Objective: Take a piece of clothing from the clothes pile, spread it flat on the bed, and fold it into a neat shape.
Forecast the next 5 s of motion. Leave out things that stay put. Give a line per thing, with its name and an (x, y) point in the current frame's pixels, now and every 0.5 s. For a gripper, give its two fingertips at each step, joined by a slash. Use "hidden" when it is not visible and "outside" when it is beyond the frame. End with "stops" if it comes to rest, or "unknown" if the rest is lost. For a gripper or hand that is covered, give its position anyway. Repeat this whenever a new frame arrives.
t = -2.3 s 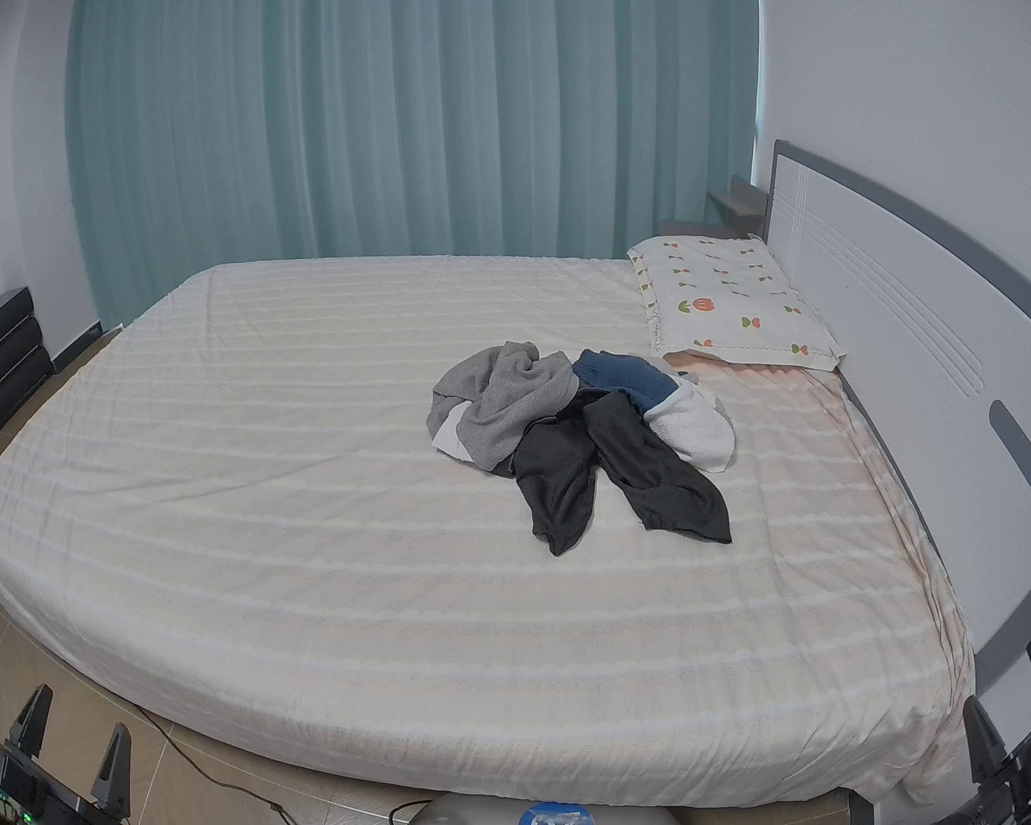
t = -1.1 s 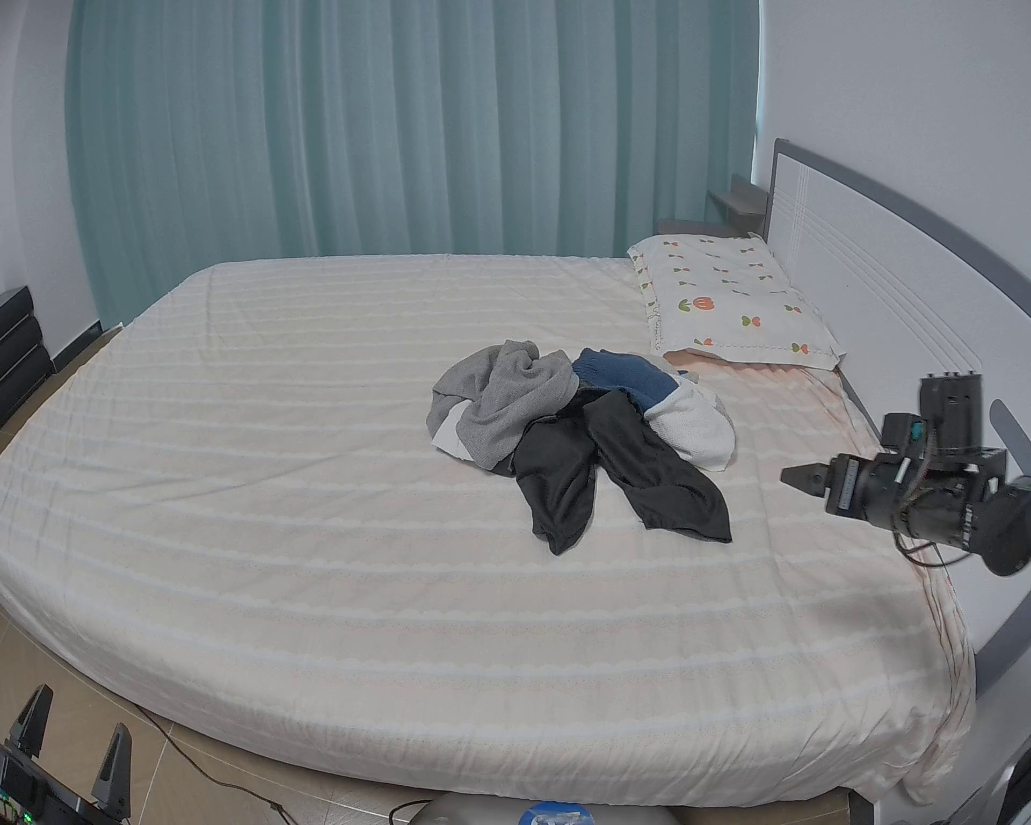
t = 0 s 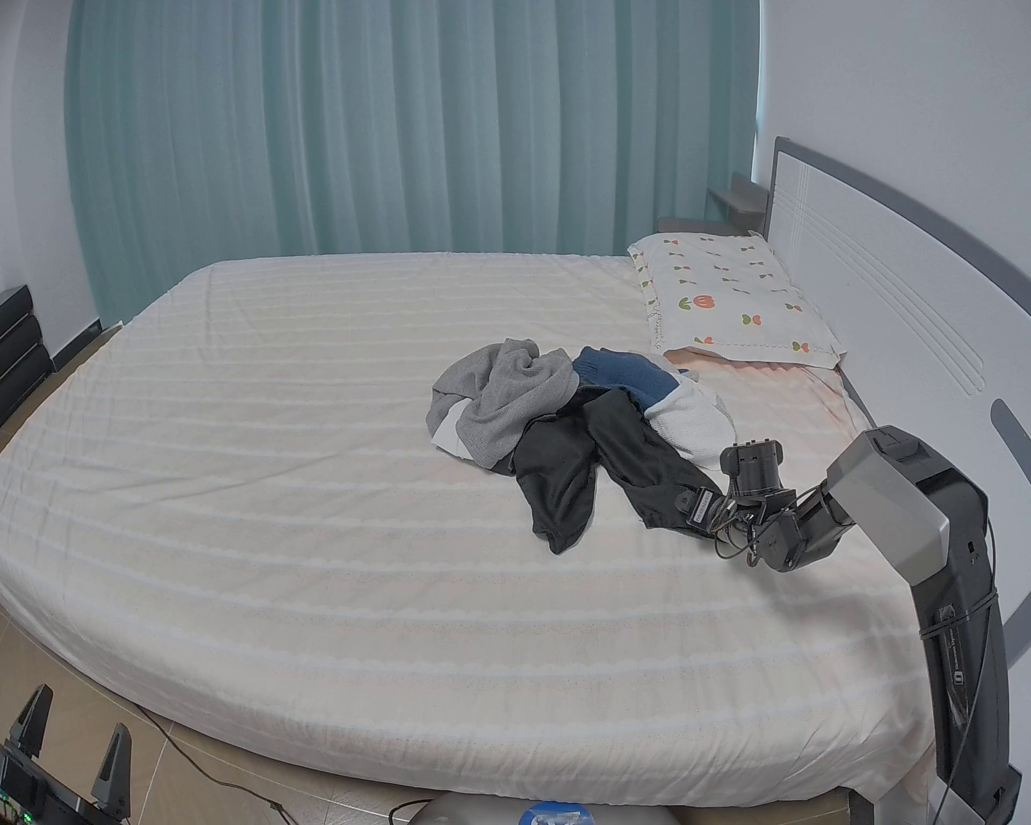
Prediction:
black T-shirt: (612, 467) (612, 466) (612, 466) (638, 489) (663, 513) (682, 532) (678, 533) (675, 534) (705, 514) (736, 493) (720, 503)
robot's left gripper: (49, 687)/(121, 725) (49, 687)/(121, 725) (49, 687)/(121, 725) (22, 663)/(86, 698) (14, 508)/(75, 555) (246, 518)/(332, 565) (419, 542)/(509, 566) (506, 544)/(597, 563) (522, 518)/(608, 517) (496, 527)/(572, 515) (510, 554)/(583, 545)
robot's right gripper: (681, 495)/(735, 518) (693, 504)/(704, 509) (694, 505)/(697, 508) (737, 480)/(740, 483) (772, 438)/(774, 442) (785, 414)/(787, 419) (771, 422)/(773, 426) (741, 433)/(743, 437) (782, 348)/(782, 354) (841, 222)/(839, 230) (807, 256)/(807, 262)

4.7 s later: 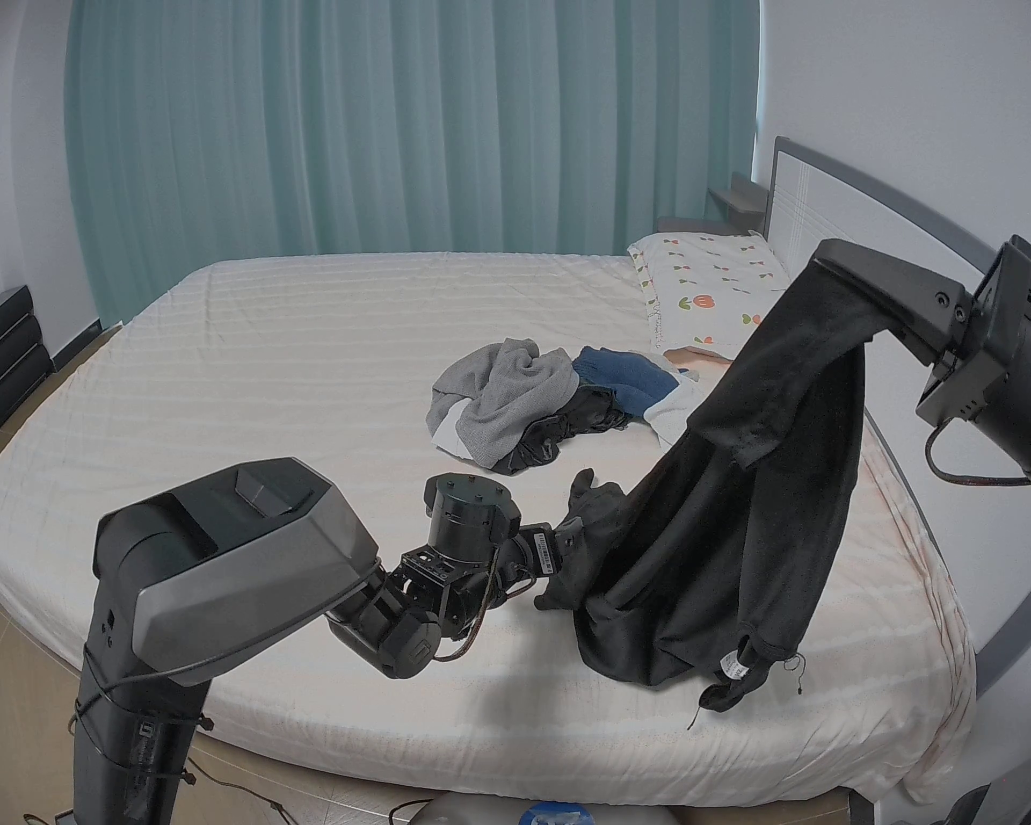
black T-shirt: (731, 498) (712, 506) (698, 520) (704, 496) (695, 495) (707, 481) (714, 471) (690, 476) (642, 480) (609, 491) (584, 507)
robot's left gripper: (499, 532)/(574, 521) (503, 584)/(575, 578) (522, 574)/(600, 574) (543, 561)/(619, 558) (515, 613)/(592, 625) (516, 593)/(593, 604) (541, 566)/(595, 568) (536, 587)/(541, 587) (483, 514)/(489, 512) (433, 429)/(439, 426) (423, 481)/(429, 477)
robot's right gripper: (828, 236)/(828, 244) (804, 259)/(805, 265) (769, 280)/(770, 286) (770, 220)/(770, 227) (763, 229)/(764, 236) (784, 168)/(785, 175) (790, 166)/(790, 174) (795, 210)/(795, 216) (755, 264)/(757, 269) (749, 262)/(752, 266) (729, 349)/(732, 353)

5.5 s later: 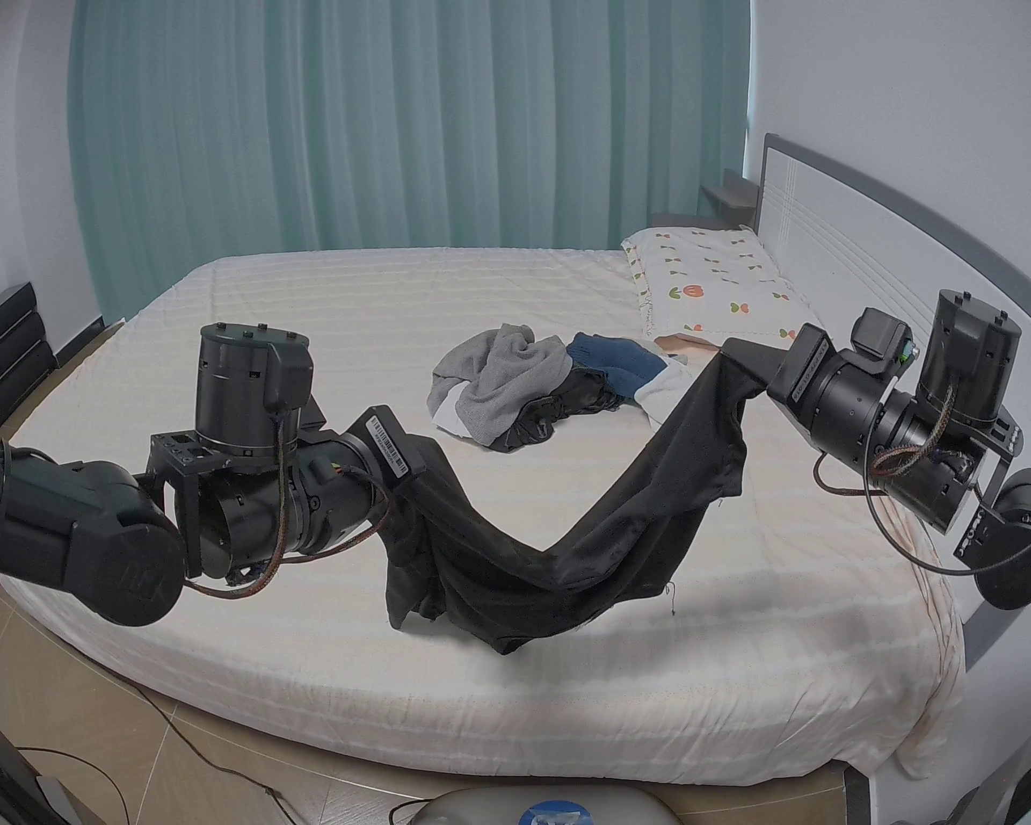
black T-shirt: (559, 522) (548, 503) (544, 467) (544, 458) (540, 462) (546, 480) (552, 497) (553, 510) (554, 522) (538, 546) (519, 575)
robot's left gripper: (414, 456)/(419, 452) (386, 416)/(391, 411) (366, 398)/(371, 392) (356, 387)/(361, 382) (349, 389)/(354, 383) (357, 424)/(361, 419) (368, 443)/(373, 438) (377, 462)/(382, 457) (411, 458)/(416, 454) (424, 461)/(428, 457) (429, 503)/(459, 462)
robot's right gripper: (734, 332)/(738, 336) (745, 286)/(748, 291) (758, 245)/(762, 250) (769, 233)/(772, 238) (775, 240)/(778, 245) (775, 280)/(778, 285) (836, 254)/(838, 259) (828, 221)/(830, 226) (755, 262)/(758, 266) (711, 305)/(715, 309) (654, 385)/(678, 403)

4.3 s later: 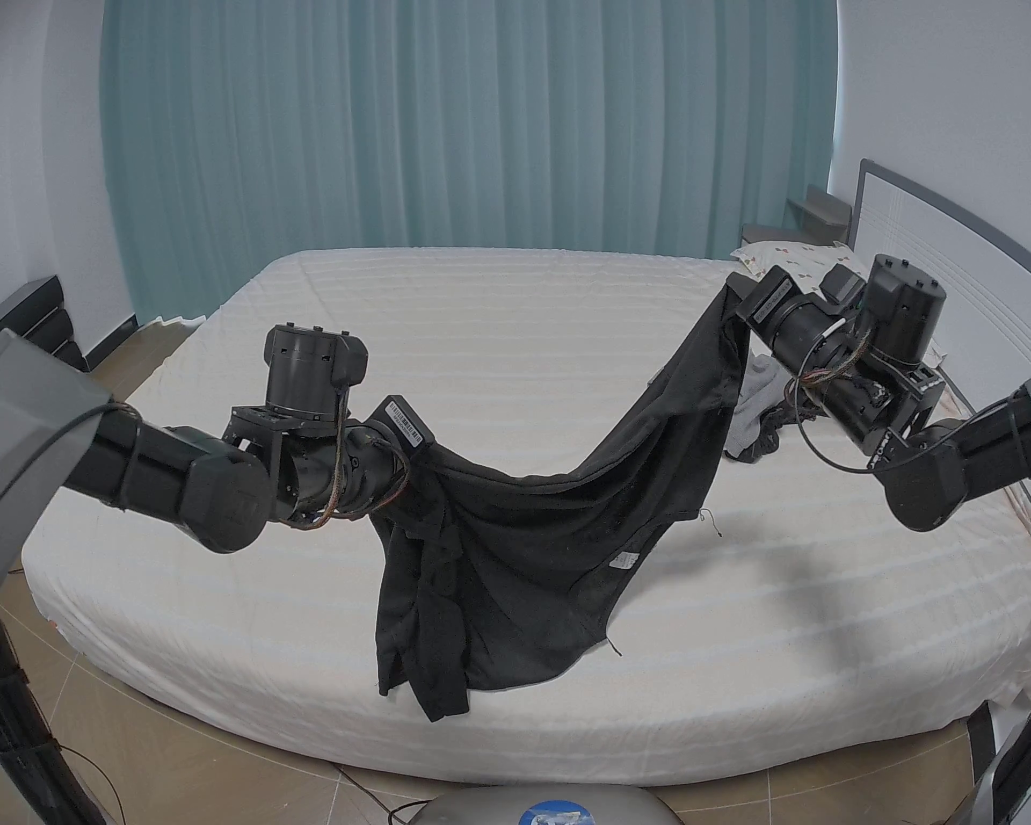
black T-shirt: (546, 530) (525, 570) (509, 582) (511, 588) (512, 593) (512, 593) (512, 593) (513, 593) (522, 598) (541, 610) (565, 614)
robot's left gripper: (420, 452)/(424, 448) (436, 487)/(442, 482) (398, 512)/(434, 453) (360, 572)/(406, 522) (333, 553)/(371, 496) (311, 568)/(346, 507) (310, 575)/(341, 510) (326, 591)/(357, 527) (331, 595)/(362, 533) (374, 646)/(427, 600) (371, 675)/(437, 647)
robot's right gripper: (731, 280)/(735, 283) (681, 364)/(684, 367) (636, 432)/(686, 464) (683, 463)/(730, 495) (708, 495)/(750, 533) (633, 596)/(690, 617) (589, 630)/(650, 645) (560, 638)/(620, 649) (617, 666)/(621, 666) (697, 645)/(701, 645) (762, 622)/(765, 622)

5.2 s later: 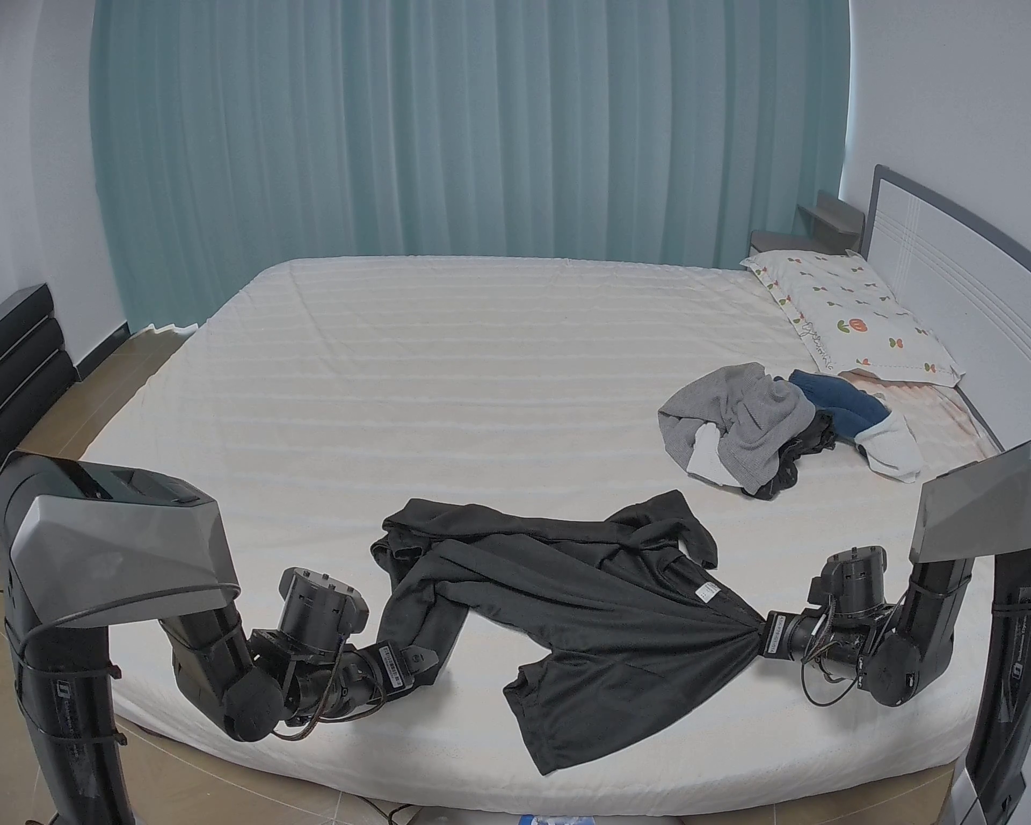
black T-shirt: (575, 616) (575, 616) (572, 612) (564, 596) (560, 596) (555, 596) (551, 596) (563, 613) (574, 630) stops
robot's left gripper: (365, 680)/(433, 656) (392, 662)/(396, 661) (312, 620)/(315, 619) (280, 613)/(283, 611) (293, 615)/(296, 614) (294, 614)/(297, 612) (294, 614)/(297, 612) (302, 636)/(305, 634) (318, 715)/(322, 715) (291, 705)/(359, 703) (310, 597)/(367, 557)
robot's right gripper: (766, 620)/(769, 620) (765, 618)/(768, 619) (777, 599)/(780, 600) (786, 542)/(792, 544) (748, 561)/(796, 583) (670, 643)/(726, 660) (679, 650)/(695, 654) (764, 678)/(768, 679) (803, 709)/(806, 708) (773, 680)/(820, 678) (808, 600)/(851, 621)

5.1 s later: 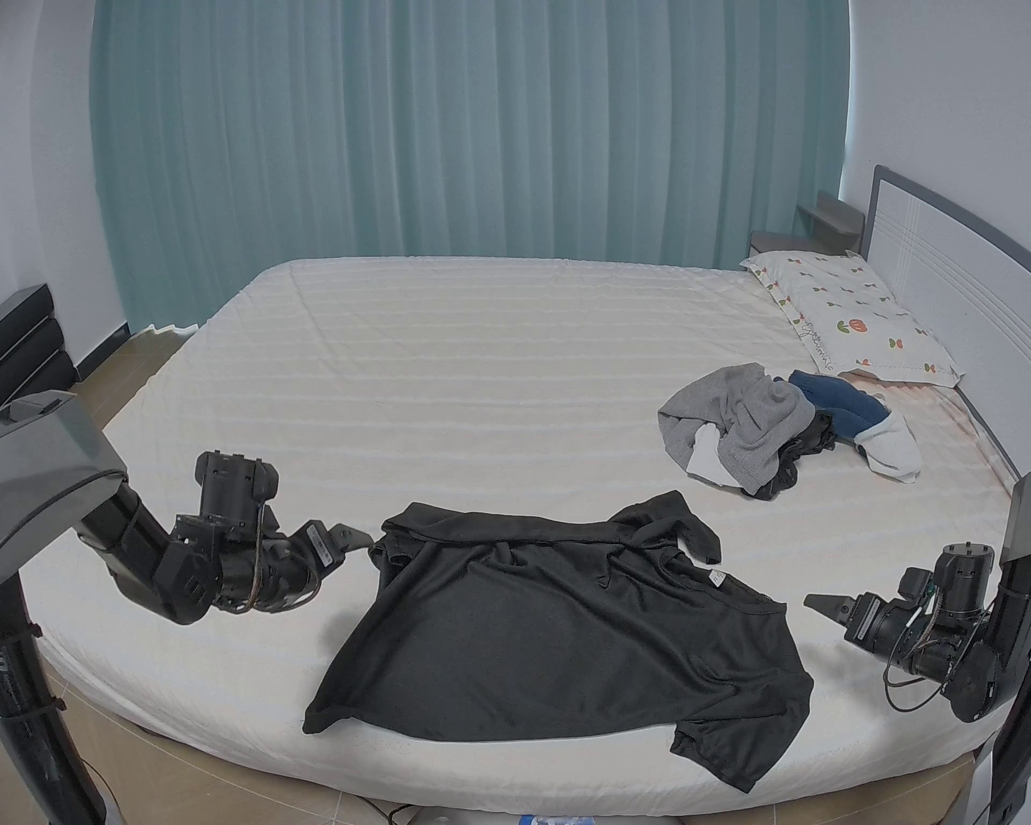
black T-shirt: (569, 635) (569, 635) (567, 634) (554, 624) (539, 613) (538, 614) (538, 614) (538, 613) (538, 613) (539, 610) (543, 603)
robot's left gripper: (319, 575)/(373, 531) (363, 566)/(415, 523) (377, 532)/(382, 528) (330, 477)/(332, 474) (317, 460)/(319, 457) (293, 501)/(334, 461) (287, 553)/(326, 505) (312, 597)/(347, 543) (321, 602)/(355, 546) stops
robot's right gripper: (812, 588)/(849, 617) (808, 570)/(831, 615) (804, 579)/(828, 623) (803, 585)/(827, 629) (798, 588)/(822, 631) (790, 572)/(817, 614) (733, 522)/(770, 563) (672, 487)/(716, 524) (648, 488)/(688, 516) (670, 460)/(672, 462) (684, 419)/(686, 421)

